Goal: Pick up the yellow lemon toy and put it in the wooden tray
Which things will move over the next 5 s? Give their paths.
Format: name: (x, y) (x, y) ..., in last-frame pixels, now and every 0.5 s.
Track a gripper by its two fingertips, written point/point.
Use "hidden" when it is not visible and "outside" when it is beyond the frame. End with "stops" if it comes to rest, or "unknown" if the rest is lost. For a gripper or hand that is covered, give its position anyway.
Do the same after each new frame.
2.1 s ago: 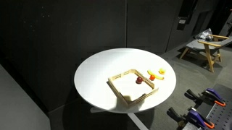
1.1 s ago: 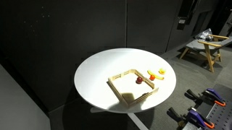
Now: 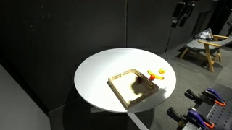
gripper: (181, 28)/(174, 29) (176, 36)/(168, 38) (175, 45)/(167, 47) (175, 48)/(168, 51) (178, 49)/(170, 52) (181, 51)/(173, 54) (181, 51)/(173, 54) (179, 54)/(171, 57) (175, 56)/(168, 59) (173, 59)/(166, 62) (171, 61)/(164, 64)

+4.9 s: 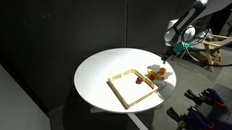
yellow lemon toy: (162, 71) (162, 71) (162, 71) (162, 71) (162, 71) (162, 71) (163, 71) (164, 69) (165, 67) (163, 66) (160, 64)
gripper: (171, 61)/(164, 64) (170, 62)/(163, 65) (170, 64)/(163, 67) (170, 66)/(163, 69) (169, 66)/(162, 69) (167, 67)/(161, 70) (167, 68)/(161, 71) (167, 68)/(162, 70) (169, 65)/(164, 67) (168, 61)/(163, 64) (164, 61)/(160, 64)

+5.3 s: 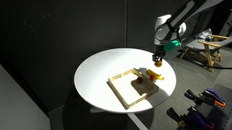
yellow lemon toy: (158, 64) (156, 66) (156, 67) (156, 68) (155, 67) (152, 67) (146, 67) (138, 69) (134, 74) (132, 78) (132, 80)
gripper: (161, 62)/(156, 65) (159, 64)/(154, 68) (158, 66)/(154, 69) (158, 66)/(154, 69) (158, 65)/(154, 69) (154, 65)/(150, 69) (149, 65)/(144, 68) (141, 67)/(136, 70) (137, 71)/(131, 75) (134, 75)/(130, 79) (134, 77)/(131, 82)

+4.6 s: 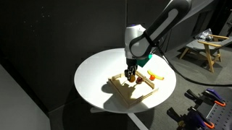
yellow lemon toy: (132, 78) (133, 80) (133, 82) (134, 83) (134, 84) stops
gripper: (134, 76)/(130, 80) (134, 77)/(131, 82) (134, 78)/(131, 83) (135, 80)/(132, 85) (135, 81)/(132, 86) (136, 79)/(132, 86) (136, 78)/(132, 85) (137, 74)/(132, 81) (139, 68)/(134, 74) (146, 62)/(140, 68) (154, 59)/(148, 65)

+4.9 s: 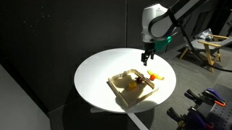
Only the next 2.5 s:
gripper: (152, 59)/(146, 65) (157, 59)/(151, 64) (160, 56)/(155, 62) (165, 54)/(158, 60) stops

